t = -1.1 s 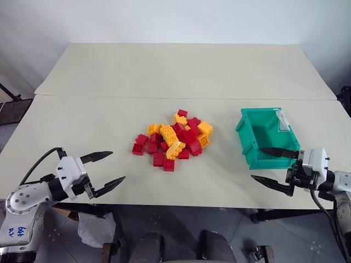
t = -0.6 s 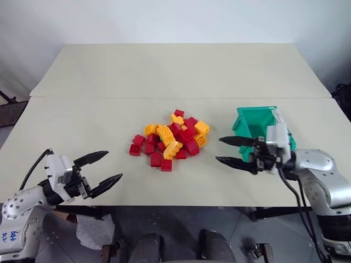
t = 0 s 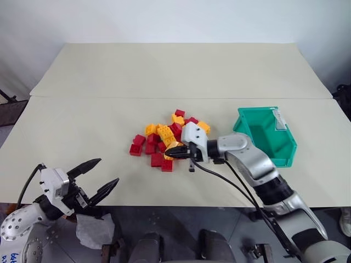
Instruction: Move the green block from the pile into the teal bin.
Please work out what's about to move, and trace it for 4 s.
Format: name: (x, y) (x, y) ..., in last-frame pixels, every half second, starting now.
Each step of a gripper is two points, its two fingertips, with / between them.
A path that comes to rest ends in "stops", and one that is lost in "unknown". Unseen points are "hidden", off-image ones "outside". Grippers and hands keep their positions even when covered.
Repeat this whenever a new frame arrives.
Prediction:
green block: hidden (157, 131) (157, 131) (156, 131) (153, 131) (152, 135) (151, 136) (192, 131) (258, 125)
teal bin: (265, 136) (259, 134) (259, 134) (257, 133) (254, 131) (254, 131) (256, 132) (257, 132) (259, 132)
long yellow block: (166, 135) (135, 117) (138, 117) (135, 117) (133, 118) (133, 118) (134, 118) stops
curved yellow block: (173, 150) (166, 142) (166, 142) (165, 144) (162, 144) (163, 145) (164, 145) stops
red block: (175, 129) (158, 118) (151, 113) (149, 113) (146, 114) (146, 114) (147, 114) stops
left gripper: (101, 159)/(119, 178) (107, 153)/(125, 173) (108, 152)/(126, 171) (108, 152)/(126, 172) (106, 151)/(124, 169) (104, 150)/(124, 168) (108, 149)/(128, 168) (124, 144)/(141, 166) (146, 138)/(158, 162)
right gripper: (165, 152)/(164, 153) (163, 125)/(162, 128) (165, 146)/(163, 148) (161, 120)/(159, 138) (156, 119)/(153, 135) (153, 127)/(151, 141) (153, 127)/(152, 139) (195, 123)/(192, 134) (265, 120)/(257, 129)

